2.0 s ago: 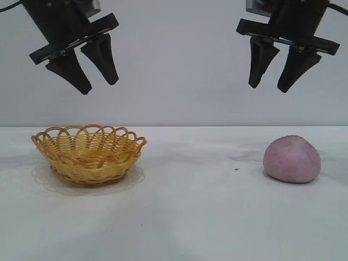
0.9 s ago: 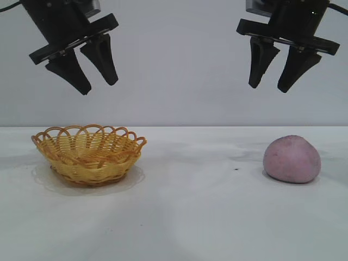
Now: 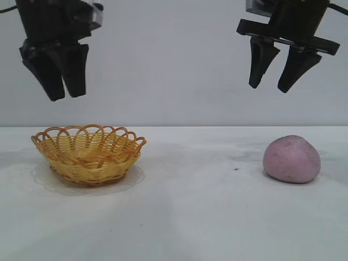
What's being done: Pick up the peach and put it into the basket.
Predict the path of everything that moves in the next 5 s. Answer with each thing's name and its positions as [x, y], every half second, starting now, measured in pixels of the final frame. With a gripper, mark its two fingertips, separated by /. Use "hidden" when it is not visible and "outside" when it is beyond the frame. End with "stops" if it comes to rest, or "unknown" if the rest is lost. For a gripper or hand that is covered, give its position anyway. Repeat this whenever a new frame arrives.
yellow wicker basket: [89, 155] [89, 156] [85, 158] [113, 153] [140, 148] [167, 143] [168, 151] [168, 160] stops
left gripper: [58, 99]/[78, 96] [59, 119]/[74, 116] [65, 144]/[70, 141] [77, 147]/[83, 142] [89, 149]/[96, 144] [101, 152]/[109, 145] [97, 134]/[124, 112] [94, 116]/[140, 78] [14, 90]/[57, 89] outside outside
right gripper: [253, 86]/[283, 91] [253, 88]/[283, 92] [253, 90]/[284, 95] [254, 90]/[284, 95] [254, 90]/[284, 95] [254, 90]/[284, 95] [254, 91]/[284, 95] [254, 91]/[285, 96] stops

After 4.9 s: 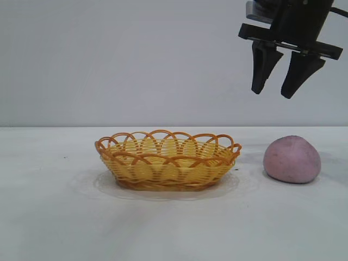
pink peach: [292, 160] [292, 160] [292, 160] [292, 160] [292, 160] [292, 160] [271, 124] [249, 87] [188, 90] [171, 134] [163, 153]
right gripper: [256, 92]/[287, 97] [256, 92]/[287, 97] [260, 83]/[290, 88] [265, 98]/[293, 102] [270, 114]/[296, 116] [274, 129]/[299, 130] [261, 99]/[271, 118] [247, 68]/[243, 104] [191, 74]/[179, 110] [165, 117]/[184, 127] [169, 115]/[212, 116]

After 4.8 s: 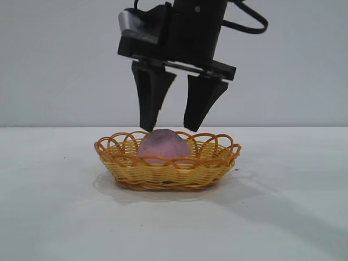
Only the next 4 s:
right gripper: [147, 130]/[191, 129] [219, 86]/[259, 88] [327, 84]/[341, 88] outside outside outside outside outside outside

